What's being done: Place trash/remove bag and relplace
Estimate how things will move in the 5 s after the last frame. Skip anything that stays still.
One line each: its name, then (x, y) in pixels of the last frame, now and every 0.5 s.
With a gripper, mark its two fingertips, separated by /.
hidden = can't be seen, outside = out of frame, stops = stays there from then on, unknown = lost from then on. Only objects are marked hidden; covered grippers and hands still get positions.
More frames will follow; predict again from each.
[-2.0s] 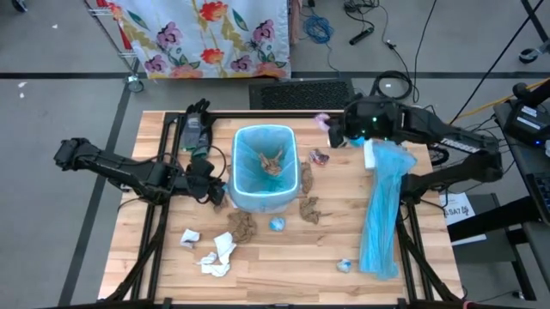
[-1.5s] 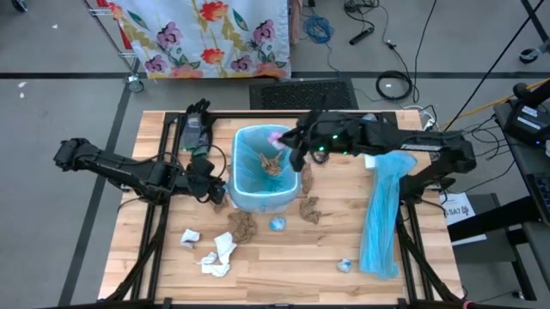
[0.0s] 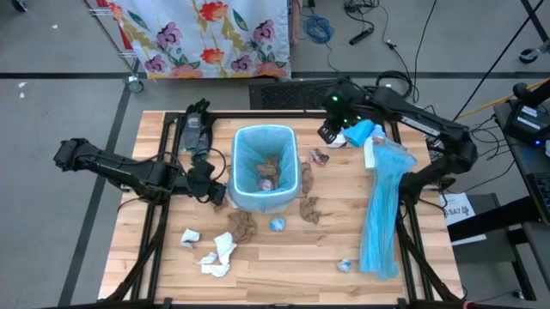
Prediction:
red patterned wrapper: (319, 157) (319, 157) (319, 157) (319, 157) (318, 155) (320, 154) hidden (324, 139) (302, 147) (271, 160) (270, 167)
robot's right gripper: (325, 126)/(330, 121) (325, 132)/(328, 125) (320, 144)/(322, 138) (315, 150)/(320, 141) (316, 159)/(321, 152) (321, 156)/(321, 156) (328, 152)/(328, 152) (336, 142)/(336, 142) (299, 142)/(299, 142) (273, 152)/(275, 149) (304, 132)/(309, 125)

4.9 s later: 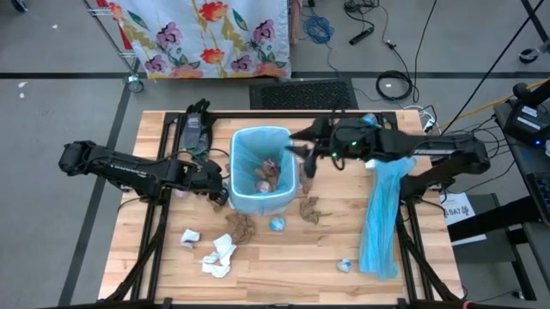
crumpled white paper: hidden (336, 142) (336, 142) (336, 142) hidden (342, 127) (330, 124) (299, 145) (272, 169) (273, 175) (273, 175)
robot's left gripper: (220, 186)/(223, 189) (221, 186)/(225, 188) (229, 186)/(232, 188) (230, 186)/(233, 188) stops
robot's right gripper: (288, 143)/(292, 135) (346, 128)/(353, 124) (344, 146)/(346, 139) (341, 145)/(342, 139) (337, 148)/(337, 146) (341, 140)/(341, 140) (330, 129)/(330, 129) (284, 153)/(284, 153) (271, 164)/(272, 159) (314, 138)/(317, 132) (331, 155)/(337, 151)

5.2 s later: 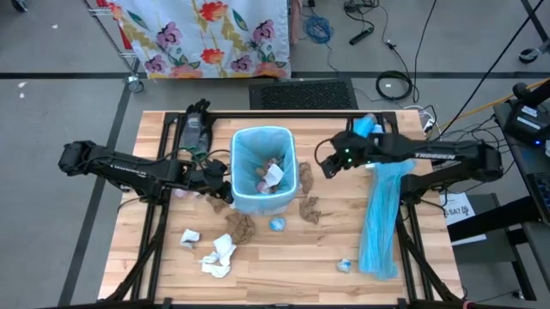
crumpled brown paper: (305, 177) (305, 177) (303, 179) (306, 182) (318, 163) (314, 147) (284, 145) (269, 162) (269, 175) stops
robot's right gripper: (321, 164)/(326, 161) (308, 170)/(315, 166) (296, 181)/(304, 177) (302, 183)/(303, 183) (329, 170)/(329, 170) (325, 126)/(325, 126) (282, 142)/(282, 142) (271, 152)/(274, 147) (308, 149)/(312, 145) (315, 199)/(315, 198) (276, 215)/(276, 215)

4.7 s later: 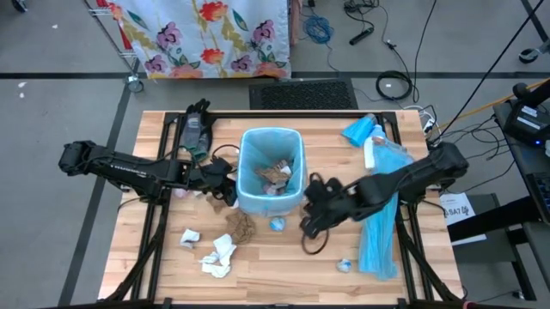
bin with blue liner: (271, 172) (266, 166) (269, 153) (272, 141) (274, 133) stops
crumpled white paper: (283, 175) (281, 171) (284, 156) (286, 142) (288, 133) stops
crumpled brown paper: (272, 174) (268, 171) (272, 158) (276, 145) (278, 137) stops
small white paper scrap: hidden hidden hidden hidden (302, 193) (305, 192) (310, 188) (315, 183) (308, 149) (295, 133) (284, 142)
robot's right gripper: (303, 209)/(303, 209) (269, 206)/(269, 206) (280, 172)/(280, 172) (295, 169)/(295, 169) (306, 189)/(306, 189) (297, 193)/(302, 189) (295, 195)/(300, 192) (308, 188)/(308, 188) (325, 146)/(325, 146) (291, 122)/(291, 122) (285, 128)/(288, 124)

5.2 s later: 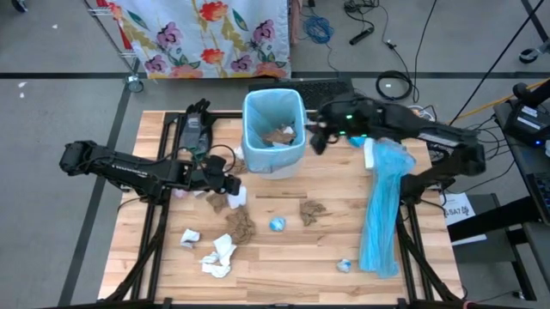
white tissue wad: (240, 154) (240, 154) (240, 154) hidden hidden hidden (227, 151) (236, 135) (252, 108) (266, 135) (269, 145)
robot's left gripper: (235, 180)/(241, 182) (231, 173)/(237, 174) (231, 154)/(236, 156) (237, 151)/(242, 152) (241, 152)/(246, 153) (242, 155)/(242, 155) (225, 154)/(225, 155) (222, 129)/(222, 129) (247, 107)/(247, 107) (267, 120)/(271, 123) (251, 119)/(256, 122)
robot's right gripper: (307, 126)/(311, 120) (340, 150)/(345, 146) (332, 170)/(338, 167) (327, 171)/(332, 168) (323, 170)/(329, 167) (330, 169)/(336, 167) (333, 182)/(339, 180) (331, 185)/(336, 182) (328, 185)/(333, 182) (328, 188)/(333, 185) (328, 189)/(333, 186)

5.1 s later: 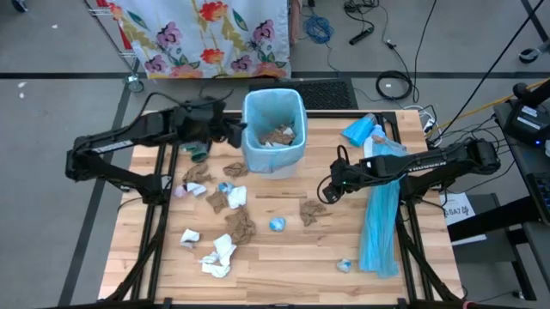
blue paper ball: (225, 187) hidden hidden hidden (252, 181) hidden hidden hidden hidden (252, 116) (268, 107)
robot's left gripper: (241, 122)/(246, 126) (218, 163)/(225, 166) (219, 184)/(226, 185) (221, 184)/(228, 185) (234, 188)/(240, 189) (246, 176)/(252, 178) (253, 189)/(256, 190) (243, 189)/(243, 189) (244, 161)/(244, 161) (252, 115)/(252, 115) (268, 109)/(272, 111)

